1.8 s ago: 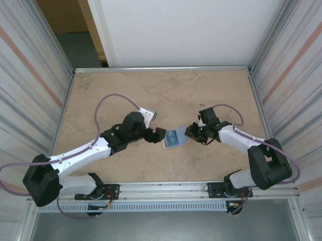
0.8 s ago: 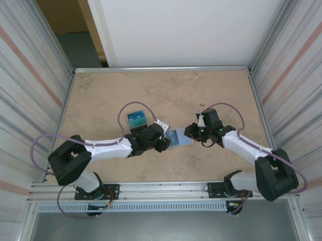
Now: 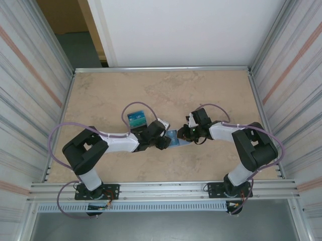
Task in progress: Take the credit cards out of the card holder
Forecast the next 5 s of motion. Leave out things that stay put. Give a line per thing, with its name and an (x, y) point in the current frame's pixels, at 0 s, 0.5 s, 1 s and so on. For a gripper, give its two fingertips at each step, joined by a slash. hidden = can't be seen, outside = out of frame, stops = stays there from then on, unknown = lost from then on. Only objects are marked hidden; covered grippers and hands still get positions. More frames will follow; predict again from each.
blue VIP card: (172, 138) (172, 138) (172, 137) (173, 137) (173, 136) (173, 136) (173, 136) (174, 136) (177, 136) stops
robot's left gripper: (160, 136)/(168, 140) (161, 136)/(169, 140) (161, 136)/(168, 140) (160, 136)/(168, 140) (160, 136)/(168, 140) (160, 136)/(168, 140) (160, 136)/(168, 140) (160, 136)/(168, 139) (160, 135)/(167, 139) (158, 132)/(167, 138) (164, 127)/(175, 136)
robot's right gripper: (177, 135)/(179, 136) (177, 134)/(178, 135) (177, 134)/(178, 134) (178, 134)/(179, 134) (177, 133)/(179, 134) (177, 132)/(178, 133) (178, 132)/(178, 132) (180, 132)/(180, 132) (183, 132)/(183, 132) stops

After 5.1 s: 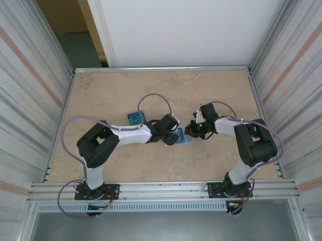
blue VIP card: (179, 136) (179, 136) (178, 136) (177, 135) (176, 135) (175, 135) (176, 136) (179, 135) (186, 133) (192, 127) (180, 124)
robot's left gripper: (164, 127)/(174, 136) (163, 127)/(174, 136) (164, 128)/(174, 137) (164, 130)/(174, 137) (166, 132)/(173, 137) (166, 132)/(173, 137) (166, 133)/(173, 137) (165, 133)/(173, 138) (163, 134)/(171, 139) (158, 122)/(172, 131) (152, 108)/(164, 117)
robot's right gripper: (185, 132)/(185, 132) (184, 132)/(185, 133) (182, 134)/(184, 135) (180, 133)/(182, 134) (180, 132)/(181, 133) (180, 133)/(181, 134) (180, 134)/(180, 134) (184, 134)/(184, 134) (191, 131)/(192, 131) (196, 125)/(196, 125) (185, 122)/(185, 122)

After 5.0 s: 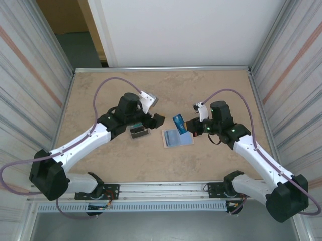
blue VIP card: (180, 124) (176, 126) (175, 129) (169, 125) (165, 118) (165, 115) (167, 117) (167, 119) (166, 124) (165, 127) (158, 124)
robot's left gripper: (152, 108)/(164, 117) (164, 116)/(169, 127) (172, 129)/(172, 129) (167, 127)/(167, 127) (162, 118)/(162, 118) (165, 116)/(165, 117) (165, 117)/(166, 118) (155, 108)/(163, 123) (155, 106)/(162, 126) (164, 117)/(165, 128) (166, 127)/(166, 130)
robot's right gripper: (185, 122)/(185, 122) (180, 123)/(180, 123) (178, 125)/(178, 125) (179, 123)/(184, 119) (176, 120)/(181, 117) (175, 116)/(178, 113) (173, 116)/(173, 116) (174, 119)/(174, 118) (172, 123)/(172, 123) (170, 126)/(170, 126) (170, 126)/(170, 126)

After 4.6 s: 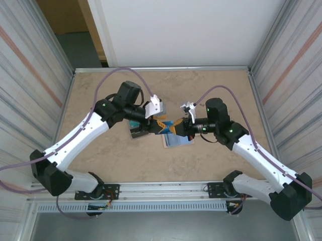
blue VIP card: (165, 128) (156, 123) (146, 119) (137, 114) (137, 113) (136, 112) (137, 111) (139, 109) stops
tiered card stand: (138, 125) (138, 125) (138, 125) (138, 125) (138, 124) (138, 122) (139, 120) (141, 118) stops
robot's left gripper: (165, 119)/(165, 127) (166, 129)/(166, 129) (156, 122)/(156, 122) (139, 111)/(139, 112) (136, 114)/(136, 114) (137, 113)/(137, 113) (141, 112)/(141, 113) (141, 108)/(143, 113) (140, 99)/(144, 109) (121, 97)/(138, 107) (117, 112)/(134, 114)
robot's right gripper: (170, 126)/(170, 126) (170, 126)/(170, 126) (170, 123)/(181, 112) (179, 113)/(194, 106) (182, 113)/(197, 108) (182, 113)/(198, 108) (183, 112)/(199, 108) (183, 112)/(199, 108) (182, 116)/(197, 115) (176, 127)/(186, 127) (167, 133)/(175, 131)

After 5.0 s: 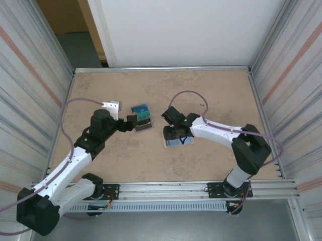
card holder with clear sleeves: (178, 137) (178, 137) (178, 137) (177, 138) (171, 141) stops
robot's left gripper: (117, 112)/(134, 115) (118, 117)/(134, 118) (118, 118)/(135, 119) (119, 119)/(135, 120) (119, 118)/(136, 119) (121, 117)/(137, 118) (128, 119)/(145, 123) (139, 130)/(156, 137) (141, 133)/(157, 139) (141, 134)/(156, 141) (140, 135)/(156, 141)
robot's right gripper: (167, 133)/(175, 131) (167, 136)/(174, 135) (169, 136)/(173, 135) (166, 139)/(168, 139) (163, 141)/(166, 140) (172, 135)/(175, 135) (184, 136)/(187, 136) (177, 132)/(180, 133) (172, 137)/(174, 137) (170, 139)/(172, 139) (168, 139)/(170, 139)

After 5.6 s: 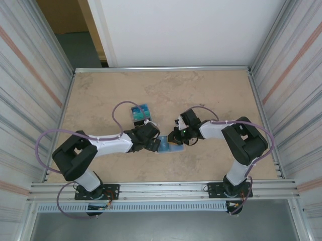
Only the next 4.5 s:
blue credit card: (164, 144) (163, 143) (165, 142) (169, 142) (171, 142) stops
robot's left gripper: (140, 135)/(155, 142) (139, 135)/(155, 142) (139, 135)/(155, 142) (140, 135)/(155, 142) (141, 132)/(156, 141) (151, 127)/(165, 136) (150, 129)/(164, 139) stops
robot's right gripper: (167, 140)/(169, 140) (166, 139)/(167, 139) (169, 137)/(169, 137) (174, 138)/(174, 138) (176, 139)/(177, 139) (176, 139)/(177, 139) (176, 138)/(176, 138) (175, 137)/(176, 138) (173, 135)/(174, 136) (174, 136)/(174, 136)

